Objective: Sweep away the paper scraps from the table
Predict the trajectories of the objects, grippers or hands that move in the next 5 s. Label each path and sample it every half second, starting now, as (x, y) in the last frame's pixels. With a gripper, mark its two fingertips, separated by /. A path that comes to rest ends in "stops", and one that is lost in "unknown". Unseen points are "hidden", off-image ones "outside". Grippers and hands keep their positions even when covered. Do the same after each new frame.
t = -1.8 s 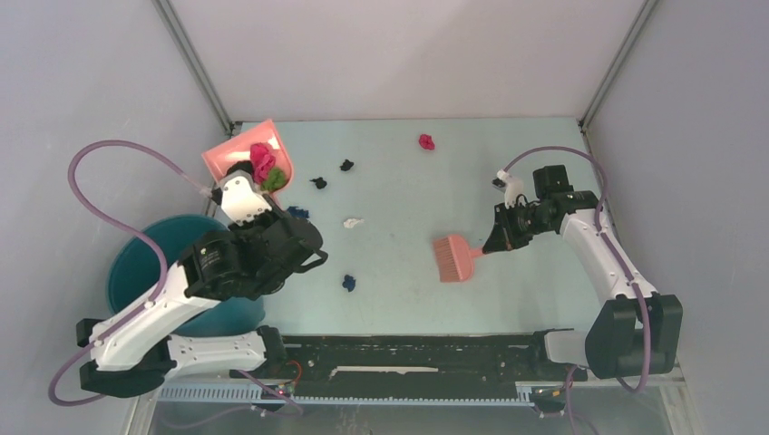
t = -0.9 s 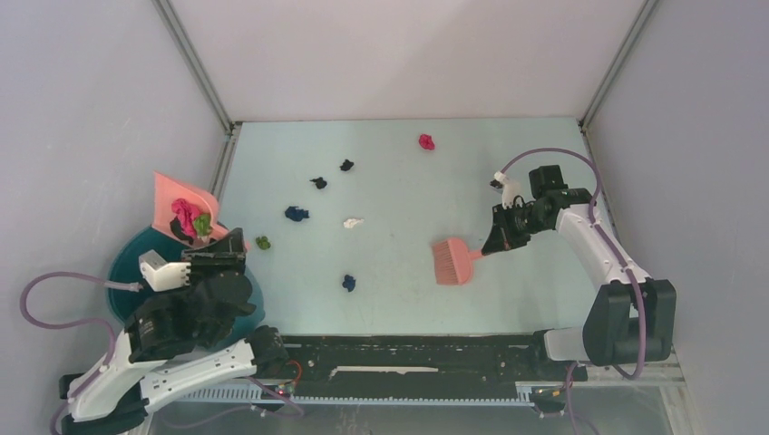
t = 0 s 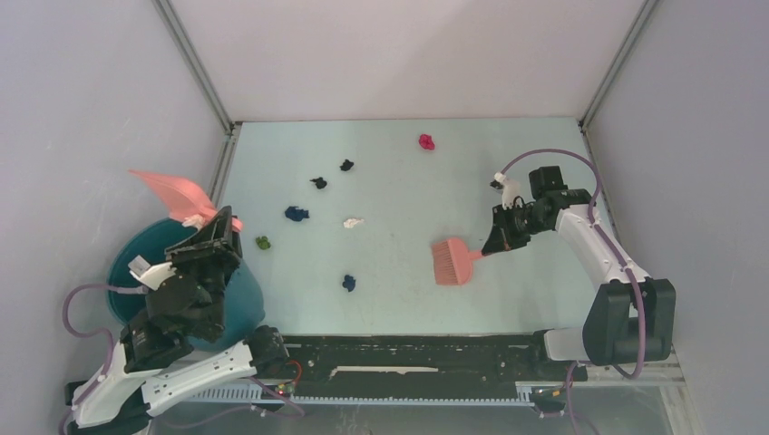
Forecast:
pink dustpan: (180, 199) (211, 165) (333, 148) (339, 190) (256, 176) (277, 177) (266, 182) (277, 187) (288, 187) (295, 199) (302, 203)
pink hand brush: (457, 261) (457, 261) (455, 260) (423, 253) (324, 238) (291, 211) (284, 234) (370, 254) (420, 234) (339, 230) (318, 208)
green paper scrap: (262, 243) hidden hidden hidden hidden hidden hidden (312, 249) (317, 231) stops
robot's left gripper: (233, 211)/(229, 207) (259, 198)/(260, 193) (355, 204)/(363, 204) (328, 234)/(335, 234) (275, 231)/(282, 228) (289, 229)/(296, 227) (282, 236)/(289, 233) (287, 240)/(295, 239) (297, 238)/(304, 237) (299, 251)/(306, 250) (304, 252)/(311, 252)
robot's right gripper: (485, 251)/(485, 251) (485, 252)/(485, 252) (488, 251)/(488, 251) (458, 237)/(458, 237) (360, 220)/(360, 220) (305, 212)/(305, 212) (302, 227)/(302, 227) (397, 243)/(397, 243) (442, 217)/(442, 217) (361, 211)/(361, 211) (327, 201)/(327, 201)

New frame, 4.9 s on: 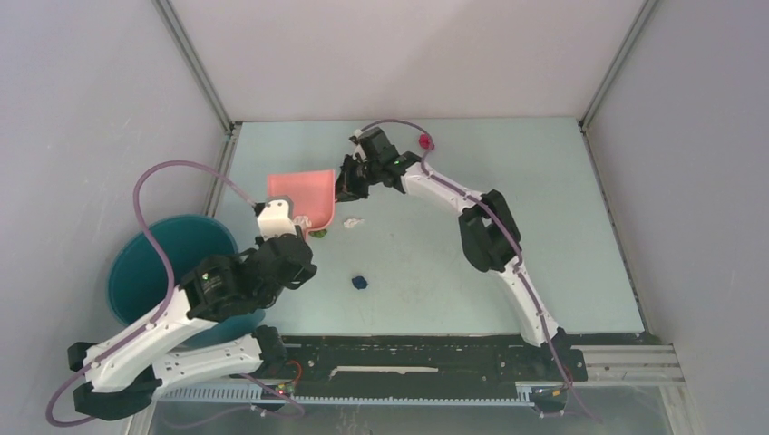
pink dustpan: (302, 202) (309, 210) (306, 208) (322, 231) (329, 260) (345, 278) (368, 292) (390, 300) (401, 300) (408, 297) (409, 294)
pink hand brush: (315, 205) (343, 225) (431, 232) (394, 266) (383, 277) (425, 251) (462, 204) (456, 188) (428, 217) (410, 242) (424, 229)
green paper scrap: (317, 231) (349, 239) (425, 259) (424, 260) (424, 259) (448, 258) (455, 258) stops
large blue paper scrap: hidden hidden (412, 234) hidden hidden (436, 255) (436, 255) (436, 255) (438, 258) (439, 265) (440, 270)
small blue paper scrap: (359, 282) (359, 282) (359, 282) (359, 282) hidden hidden (419, 242) (419, 242) hidden hidden hidden
white paper scrap: (352, 222) hidden hidden hidden hidden (433, 220) (433, 220) (433, 220) (424, 238) hidden hidden
robot's left gripper: (303, 252)/(310, 251) (307, 259)/(314, 259) (307, 258)/(314, 257) (311, 278)/(318, 278) (306, 303)/(313, 304) (317, 312)/(323, 315) (339, 318)/(345, 321) (360, 322)/(364, 326) (368, 321)/(372, 325) (376, 316)/(380, 321) (376, 314)/(381, 318)
robot's right gripper: (328, 200)/(328, 200) (372, 214)/(372, 214) (459, 220)/(459, 220) (424, 245)/(424, 245) (401, 258)/(401, 258) (457, 225)/(457, 225) (488, 182)/(488, 182) (469, 175)/(469, 175) (426, 208)/(426, 208) (421, 241)/(421, 241) (435, 218)/(435, 218)

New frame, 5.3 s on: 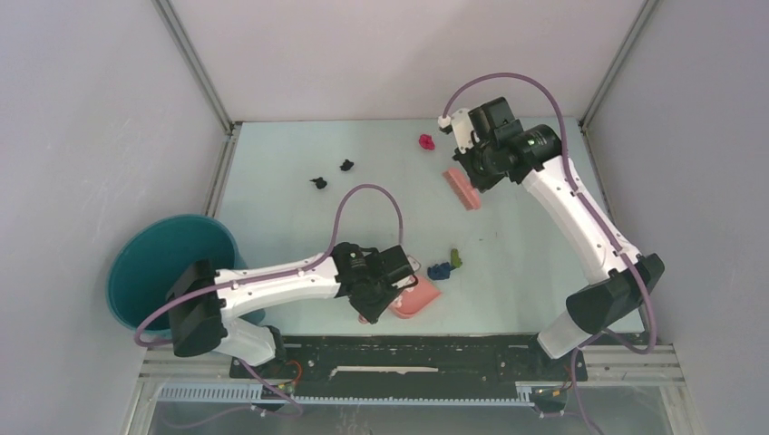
pink dustpan: (406, 292) (406, 300) (417, 289) (423, 265) (387, 222) (295, 211) (220, 207) (194, 194) (173, 170) (223, 143) (341, 146)
pink hand brush: (464, 187) (454, 235) (452, 230) (485, 217) (476, 234) (471, 238) (467, 242) stops
green paper scrap: (455, 258) (449, 267) (431, 286) (436, 263) (401, 229) (309, 221) (233, 220) (208, 219) hidden hidden hidden
large blue paper scrap: (440, 270) (440, 270) hidden hidden (389, 211) (294, 202) (226, 202) hidden hidden hidden hidden
small blue paper scrap: hidden hidden hidden hidden (373, 216) (295, 216) (229, 215) hidden hidden hidden hidden
white paper scrap: (412, 264) hidden hidden hidden (376, 232) (292, 229) (221, 226) hidden hidden hidden hidden
robot's left gripper: (369, 315)/(374, 319) (370, 323)/(374, 327) (380, 317)/(384, 322) (393, 297)/(398, 301) (371, 269)/(377, 271) (301, 252)/(308, 250) (250, 262)/(251, 258) (248, 223)/(246, 220) (233, 187)/(230, 184) (269, 171)/(272, 168) (372, 198)/(379, 199)
robot's right gripper: (476, 182)/(476, 182) (458, 232)/(458, 232) (479, 202)/(479, 202) (510, 215)/(510, 215) (502, 230)/(502, 230) (497, 233)/(497, 233) (495, 236)/(495, 236) stops

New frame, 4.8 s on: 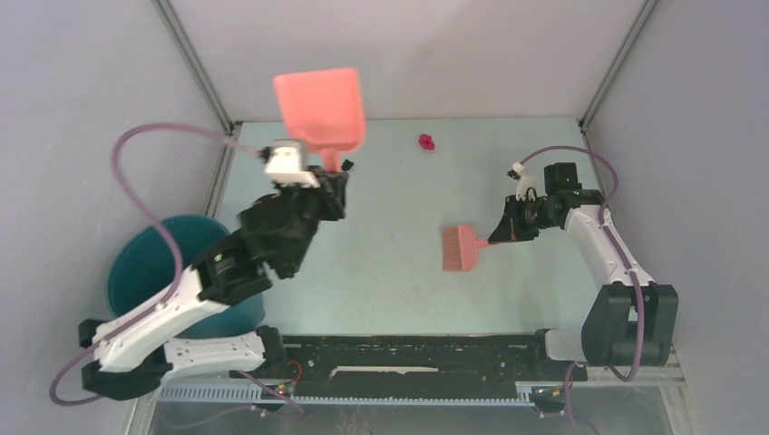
pink dustpan: (322, 112) (380, 219) (366, 253) (356, 283) (354, 287) (355, 290) (358, 294) (359, 298) (364, 300) (366, 302) (362, 307)
pink hand brush: (464, 248) (464, 242) (428, 196) (384, 156) (330, 146) (319, 159) (342, 184) (402, 217) (455, 220) (385, 175) (351, 136)
black paper scrap: hidden (318, 183) (318, 183) (318, 183) (318, 183) (318, 183) hidden hidden (442, 252) stops
robot's left gripper: (340, 173)/(347, 173) (360, 264)/(366, 266) (337, 309)/(343, 311) (330, 319)/(336, 322) (327, 324)/(333, 326) (329, 329)/(335, 331) (332, 332)/(337, 335) (328, 335)/(333, 337) (330, 334)/(336, 338) (332, 336)/(337, 339) (326, 344)/(332, 347)
robot's right gripper: (492, 240)/(492, 240) (492, 233)/(492, 233) (468, 151)/(468, 151) (403, 151)/(403, 151) (346, 143)/(346, 143) (337, 159)/(337, 159) (356, 181)/(356, 181) (425, 225)/(425, 225) (476, 224)/(476, 224) (407, 183)/(407, 183) (356, 139)/(356, 139)

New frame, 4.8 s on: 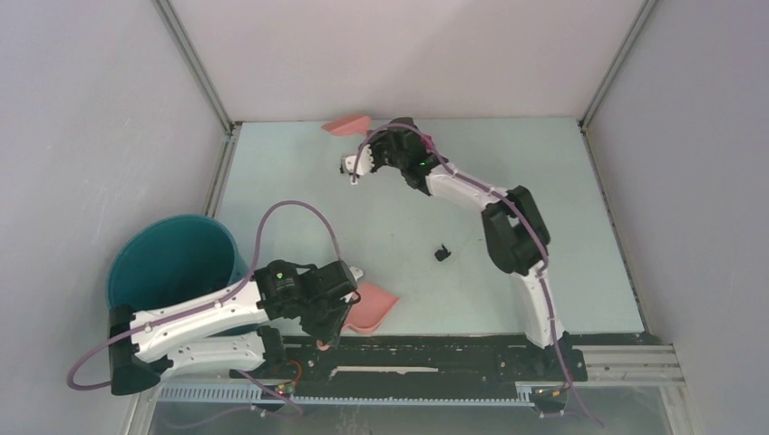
pink dustpan: (364, 306) (357, 309) (358, 309) (366, 306) (373, 311) (379, 320) (386, 323) (393, 323) (413, 302) (420, 293) (421, 291)
pink hand brush: (351, 126) (351, 157) (411, 213) (439, 206) (430, 129) (419, 132) (423, 182) (442, 184) (474, 179) (494, 196) (496, 208)
black paper scrap: (346, 167) hidden hidden (434, 248) stops
small pink paper scrap: (427, 142) (427, 142) (427, 142) (427, 142) (427, 142) hidden hidden (448, 226) stops
robot's left gripper: (330, 340)/(335, 343) (325, 346)/(331, 349) (324, 343)/(330, 346) (336, 336)/(342, 339) (340, 339)/(346, 342) (344, 348)/(349, 351) (352, 348)/(357, 352) (354, 347)/(359, 352) (376, 325)/(381, 329) (381, 312)/(391, 323) (384, 313)/(396, 323)
robot's right gripper: (367, 134)/(367, 134) (358, 163)/(358, 163) (426, 213)/(426, 213) (463, 213)/(463, 213) (443, 121)/(443, 121) (434, 130)/(434, 130) (444, 173)/(444, 173) (464, 198)/(464, 198) (496, 179)/(496, 179) (519, 200)/(519, 200) (517, 209)/(517, 209)

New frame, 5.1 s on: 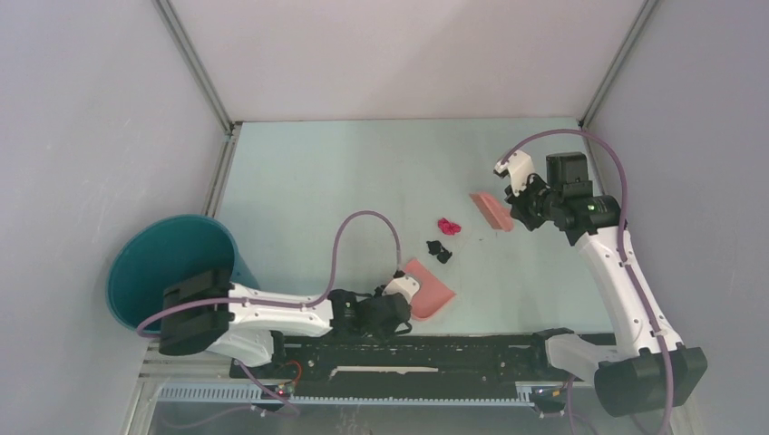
pink dustpan: (421, 291) (429, 287) (425, 297) (423, 292) (421, 287) (418, 294) (429, 306) (433, 303) (433, 287) (455, 263) (451, 234)
pink hand brush: (495, 210) (484, 214) (484, 199) (480, 200) (481, 201) (512, 201) (491, 231) (451, 267) (481, 245) (524, 222) (514, 228)
black paper scrap: (443, 255) (443, 255) (443, 255) (446, 263) (448, 273) (448, 280) (448, 280) hidden hidden hidden hidden
small pink paper scrap: (448, 226) (448, 226) (448, 226) hidden hidden hidden hidden hidden (412, 281) (432, 264) (431, 238)
robot's left gripper: (385, 317)/(393, 325) (395, 313)/(401, 318) (394, 325)/(400, 330) (388, 317)/(394, 321) (390, 316)/(396, 321) (376, 325)/(382, 331) (386, 333)/(391, 339) (392, 331)/(397, 337) (392, 322)/(398, 327) (418, 306)/(424, 311) (418, 267)/(425, 270)
robot's right gripper: (515, 211)/(515, 211) (504, 213)/(504, 213) (491, 193)/(491, 193) (451, 226)/(451, 226) (471, 213)/(471, 213) (531, 193)/(531, 193) (487, 225)/(487, 225) (462, 258)/(462, 258) (503, 224)/(503, 224) (551, 219)/(551, 219) (535, 231)/(535, 231)

